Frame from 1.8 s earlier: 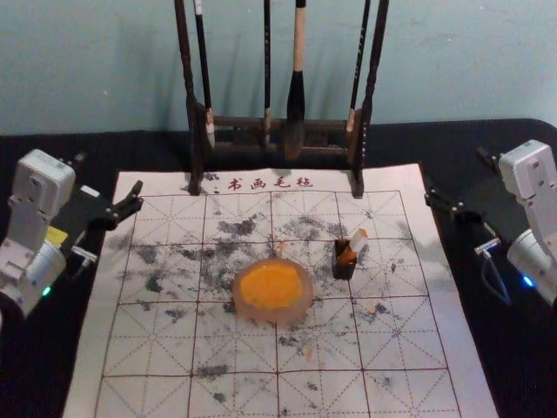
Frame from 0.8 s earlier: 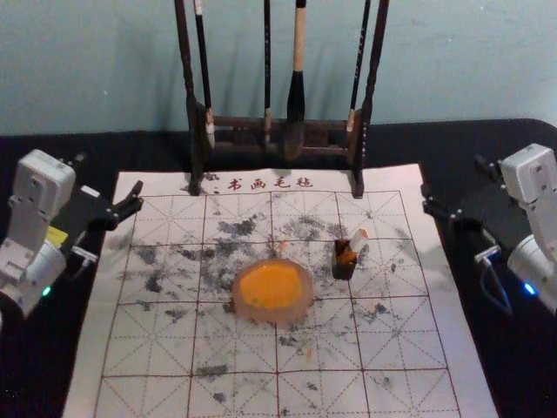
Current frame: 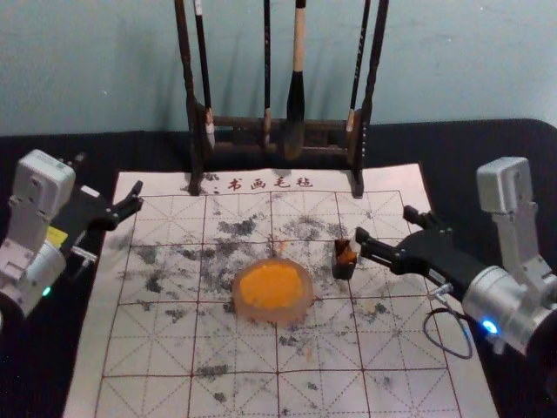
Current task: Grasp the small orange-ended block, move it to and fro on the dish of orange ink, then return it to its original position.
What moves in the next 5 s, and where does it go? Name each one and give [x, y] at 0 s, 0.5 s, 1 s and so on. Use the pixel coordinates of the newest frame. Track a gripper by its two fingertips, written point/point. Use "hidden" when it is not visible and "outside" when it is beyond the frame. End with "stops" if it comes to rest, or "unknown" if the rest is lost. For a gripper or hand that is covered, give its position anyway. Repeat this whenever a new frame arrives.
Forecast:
small orange-ended ink block: [352, 247] [352, 247] [352, 247] [352, 247] [352, 247] [352, 247] [351, 245] [353, 229] [346, 203] [316, 219] [285, 246]
robot's right gripper: [360, 229]/[407, 207] [341, 227]/[387, 214] [338, 232]/[384, 224] [338, 233]/[383, 224] [345, 230]/[375, 225] [357, 229]/[366, 228] [359, 229]/[365, 228] [362, 207]/[369, 205] [353, 178]/[359, 174] [310, 198]/[314, 191] [282, 228]/[284, 220]

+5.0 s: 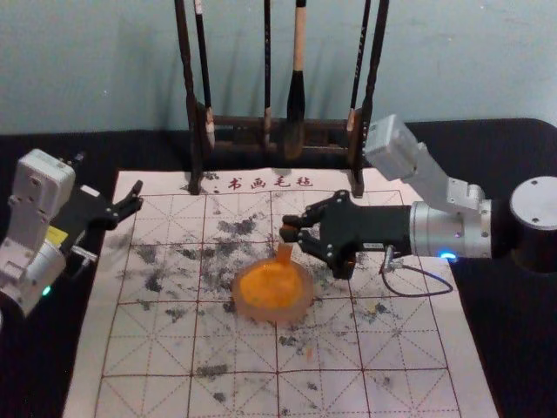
small orange-ended ink block: [285, 246] [279, 256] [277, 259] [275, 260] [276, 261] [282, 260] [284, 266] [283, 277] [271, 282] [260, 277] [262, 263]
robot's right gripper: [282, 228]/[284, 220] [273, 242]/[275, 235] [270, 241]/[273, 234] [268, 243]/[270, 236] [269, 244]/[271, 237] [276, 243]/[278, 236] [281, 250]/[283, 243] [277, 260]/[279, 252] [265, 264]/[267, 256] [254, 260]/[256, 252] [255, 244]/[258, 237]

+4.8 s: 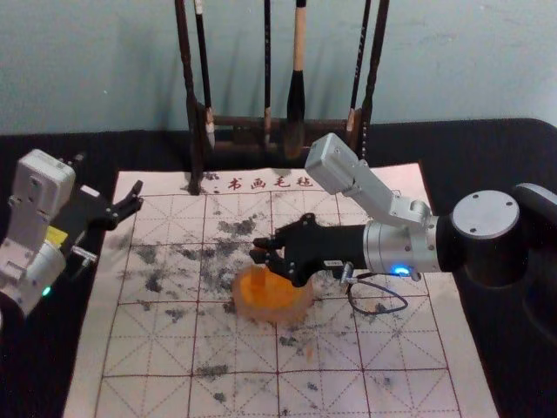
small orange-ended ink block: [259, 268] [268, 256] [280, 259] [285, 273] [276, 275] [264, 276] [260, 273] [269, 266] [278, 259] [282, 269] [281, 278]
robot's right gripper: [252, 251]/[255, 244] [261, 238]/[264, 232] [275, 242]/[278, 235] [282, 254]/[284, 247] [273, 267]/[275, 260] [258, 264]/[261, 256] [250, 255]/[252, 248] [257, 243]/[260, 236] [272, 242]/[274, 235] [280, 249]/[283, 242] [276, 259]/[278, 252]

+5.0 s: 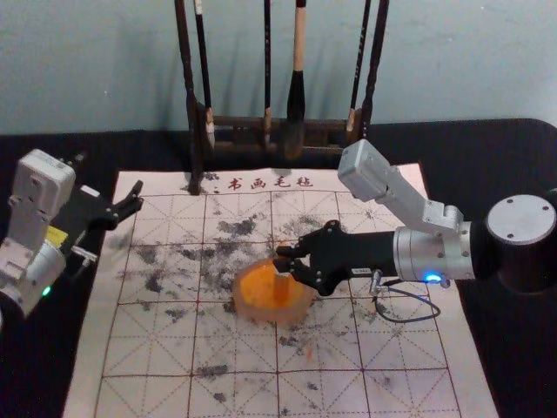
small orange-ended ink block: [281, 278] [270, 281] [259, 275] [261, 270] [265, 262] [278, 247] [294, 228] [315, 211] [352, 211] [355, 229] [352, 234]
robot's right gripper: [276, 259]/[278, 252] [264, 263]/[266, 256] [253, 258]/[255, 251] [252, 251]/[254, 244] [258, 245]/[261, 238] [265, 238]/[267, 232] [271, 229]/[274, 223] [319, 181]/[323, 175] [356, 188]/[362, 183] [356, 208]/[361, 203] [351, 213]/[357, 208]

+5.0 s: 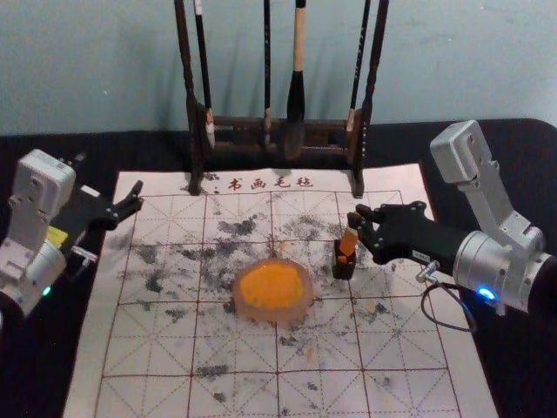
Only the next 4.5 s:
small orange-ended ink block: [352, 234] [351, 236] [351, 243] [349, 252] [348, 255] [348, 254] [349, 252] stops
robot's right gripper: [351, 213]/[357, 208] [352, 215]/[357, 210] [351, 222]/[357, 217] [347, 236]/[352, 231] [345, 235]/[350, 230] [342, 236]/[352, 228] [332, 245]/[360, 219] [330, 230]/[371, 195] [390, 188]/[442, 163] [397, 210]/[448, 186]

